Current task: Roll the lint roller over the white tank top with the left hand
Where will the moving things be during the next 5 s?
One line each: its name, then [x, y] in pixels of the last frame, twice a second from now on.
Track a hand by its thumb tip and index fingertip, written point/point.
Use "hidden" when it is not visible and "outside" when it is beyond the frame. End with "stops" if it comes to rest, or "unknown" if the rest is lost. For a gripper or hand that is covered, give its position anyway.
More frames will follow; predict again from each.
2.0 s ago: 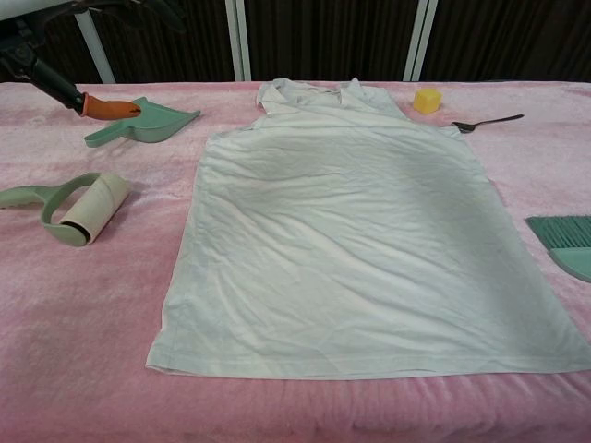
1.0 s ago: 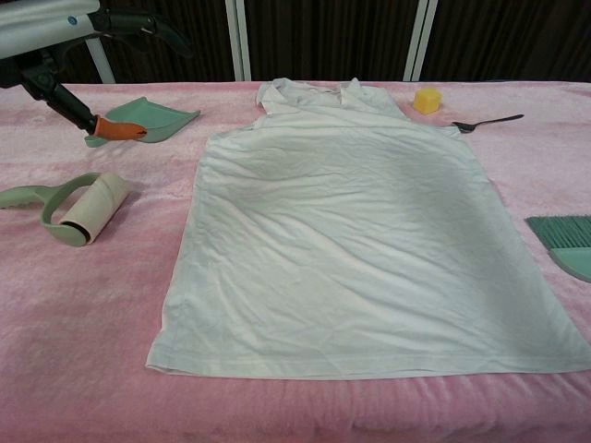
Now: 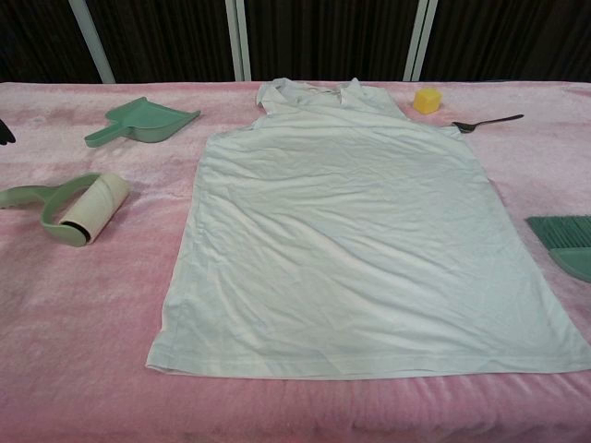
green lint roller: [72, 205] [72, 205] [72, 205] [73, 204] [72, 203] [71, 189] [94, 149] [145, 138] [188, 160] [210, 176] [236, 192]
five-fingered robot hand: [0, 180]/[13, 141] [5, 200]/[27, 170] [30, 201]/[51, 174] [43, 199]/[56, 181] [42, 198]/[51, 183] [38, 186]/[45, 172] [62, 146]/[67, 131] [122, 128]/[129, 115] [173, 150]/[178, 137] [192, 167]/[198, 153] [217, 186]/[223, 171]

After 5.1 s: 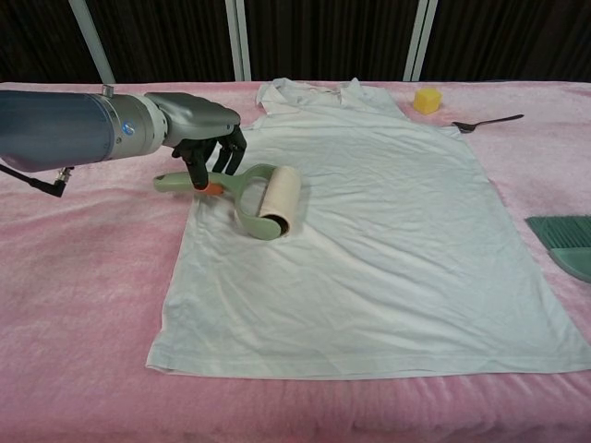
green lint roller: [241, 196] [292, 203] [298, 203] [254, 197] [185, 195] [213, 199] [289, 216] [290, 217] [210, 206] [189, 193] [135, 177]
five-fingered robot hand: [223, 190]/[228, 174] [278, 197]/[282, 182] [283, 195]/[287, 180] [236, 190]/[241, 176] [166, 189]/[173, 174] [193, 192]/[201, 178] [269, 208]/[275, 193] [266, 209]/[273, 194] [186, 198]/[194, 184] [169, 189]/[175, 174] [111, 179]/[115, 162]

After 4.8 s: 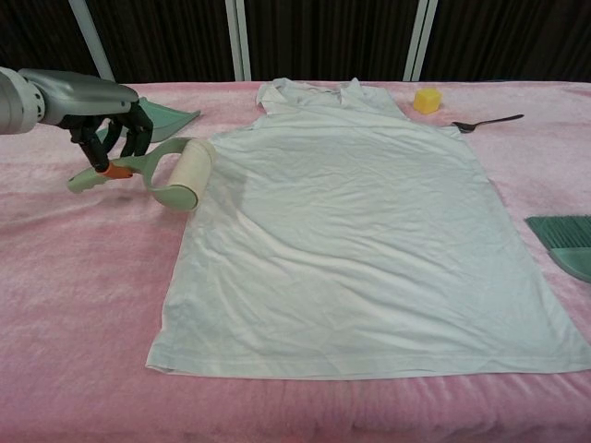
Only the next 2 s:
green lint roller: [156, 173] [103, 185] [102, 197] stops
five-fingered robot hand: [132, 174]/[136, 157] [78, 187]/[85, 171] [77, 204]/[83, 185] [59, 195]/[89, 149] [12, 136]/[26, 59]

